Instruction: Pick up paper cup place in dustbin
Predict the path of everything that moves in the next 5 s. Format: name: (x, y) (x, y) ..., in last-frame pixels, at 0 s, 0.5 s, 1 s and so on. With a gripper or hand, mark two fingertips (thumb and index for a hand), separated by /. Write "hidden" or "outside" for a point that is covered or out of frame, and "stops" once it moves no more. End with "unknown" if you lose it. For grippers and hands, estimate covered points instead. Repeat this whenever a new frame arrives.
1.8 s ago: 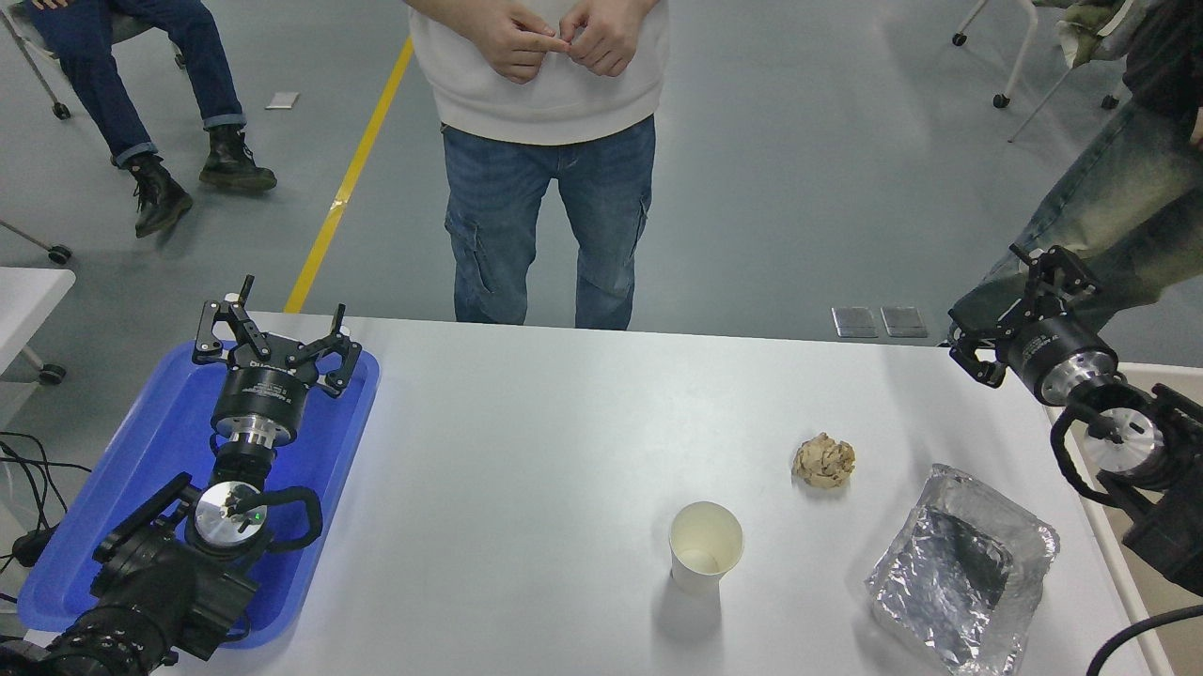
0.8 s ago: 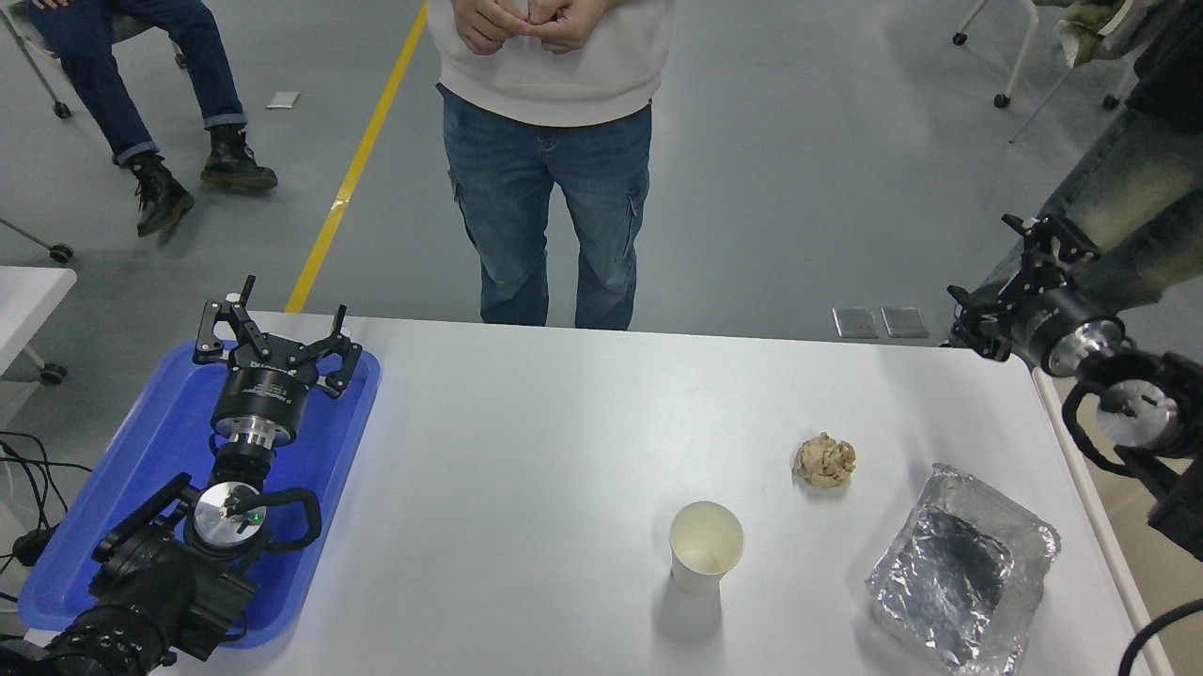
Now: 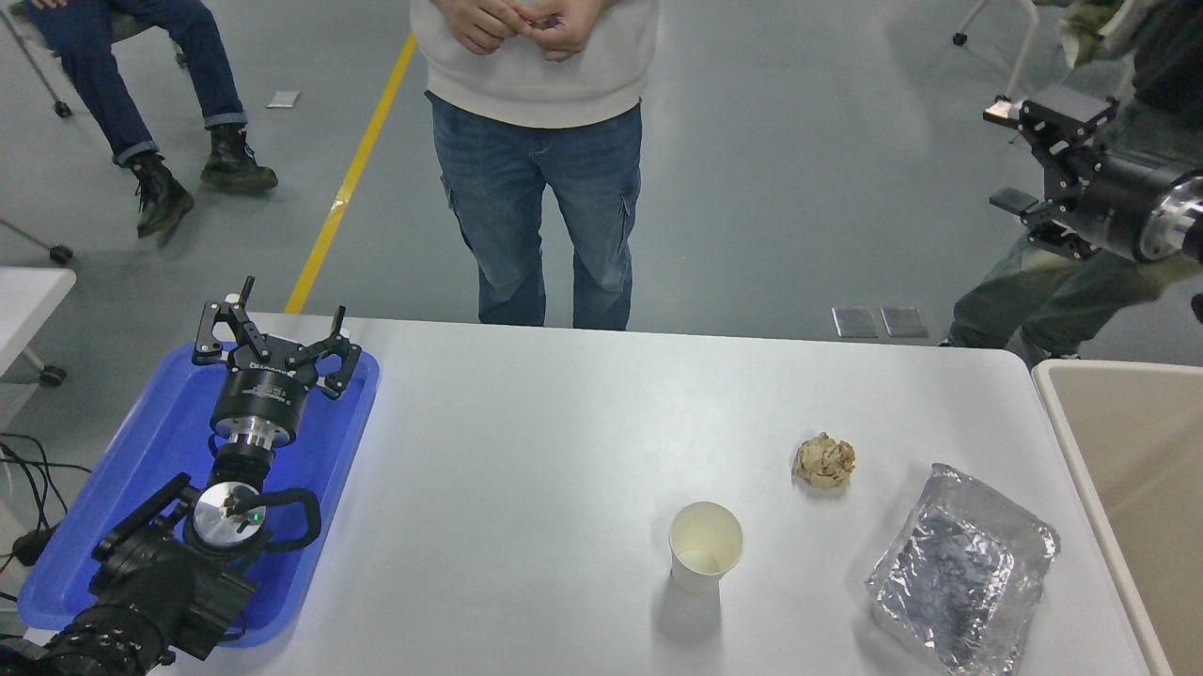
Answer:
left hand: (528, 17)/(528, 30) (522, 12)/(527, 26) (513, 10)/(519, 24) (503, 11)/(507, 23) (503, 14)/(508, 26) (511, 17)/(516, 29) stops
robot's right gripper: (984, 122)/(996, 198) (921, 282)/(984, 311) (945, 429)/(1028, 419) (934, 481)/(1032, 482) (930, 471)/(1029, 469) (860, 455)/(951, 452) (754, 453)/(834, 445) (708, 512)/(780, 501) (716, 526)/(783, 508) (705, 535)/(761, 517) (706, 543)/(744, 530)

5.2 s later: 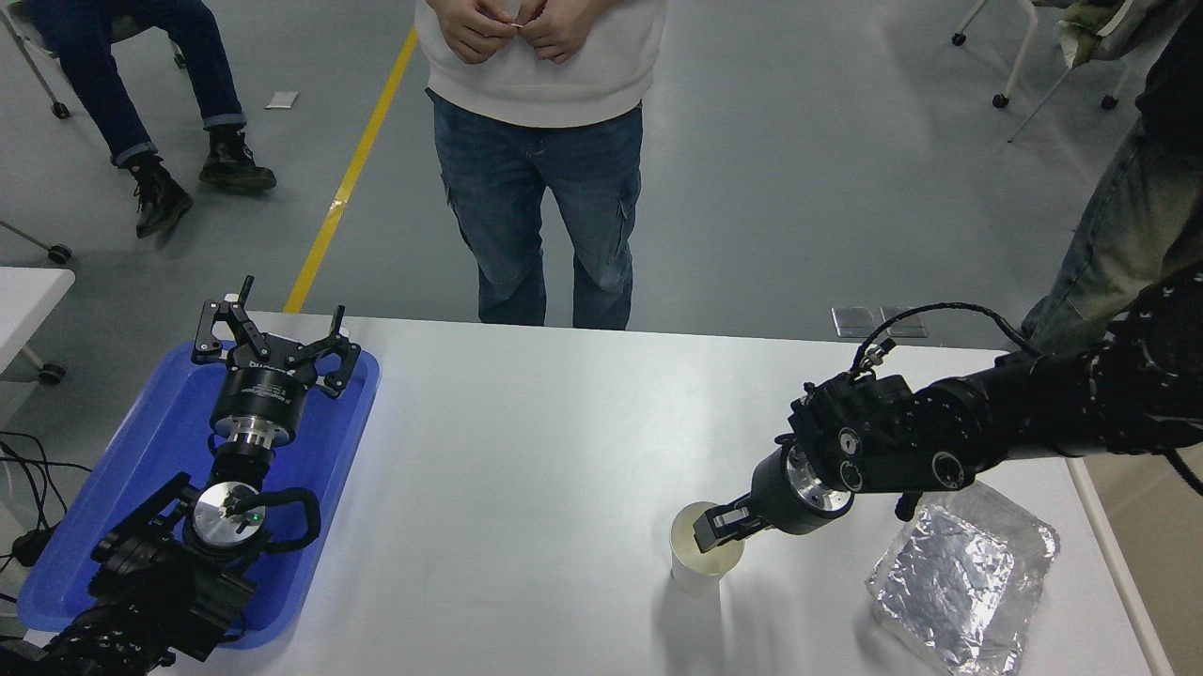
white paper cup: (705, 546) (699, 545) (705, 517) (757, 429) (805, 361) (851, 344) (1017, 298) (1186, 306) hidden hidden hidden
left hand: (513, 19)/(517, 32) (513, 19)/(519, 30) (502, 13)/(506, 25) (503, 17)/(507, 28) (502, 15)/(507, 26) (511, 15)/(517, 26) (511, 11)/(519, 24) (557, 20)/(559, 33) (565, 17)/(573, 28) (419, 7)/(415, 13) outside
right hand: (521, 19)/(523, 32) (523, 15)/(519, 30) (513, 11)/(511, 26) (518, 11)/(512, 24) (516, 12)/(511, 26) (521, 19)/(521, 32) (524, 17)/(524, 30) (570, 19)/(566, 32) (579, 24)/(577, 37) (433, 10)/(425, 21) outside
robot's right gripper: (713, 542)/(732, 535) (721, 535)/(721, 535) (729, 503)/(729, 503) (784, 412)/(784, 412) (838, 345)/(838, 345) (883, 330)/(883, 330) (1078, 284)/(1078, 284) outside outside outside outside

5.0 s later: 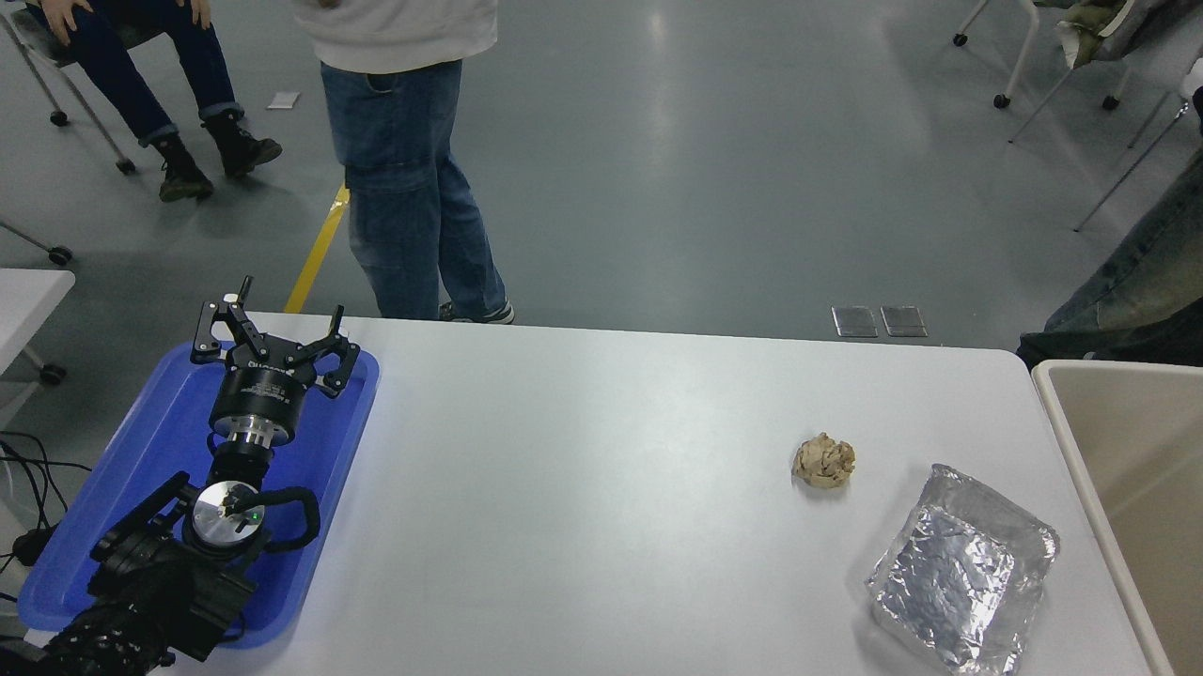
left hand: outside (154, 4)/(147, 11) (22, 9)/(12, 24) (16, 28)/(5, 48) outside outside outside outside outside outside outside
right hand: outside (171, 6)/(160, 17) (39, 13)/(25, 32) (29, 35)/(19, 60) (7, 38)/(2, 67) (2, 37)/(2, 65) (8, 32)/(4, 58) stops
robot's right gripper: outside outside (1196, 492)/outside (1165, 313)/outside (1057, 154)/(1105, 209) (935, 61)/(946, 138) (871, 3)/(854, 97) (779, 31)/(763, 124) (658, 210)/(703, 263) (684, 348)/(755, 345) (773, 423)/(853, 400)

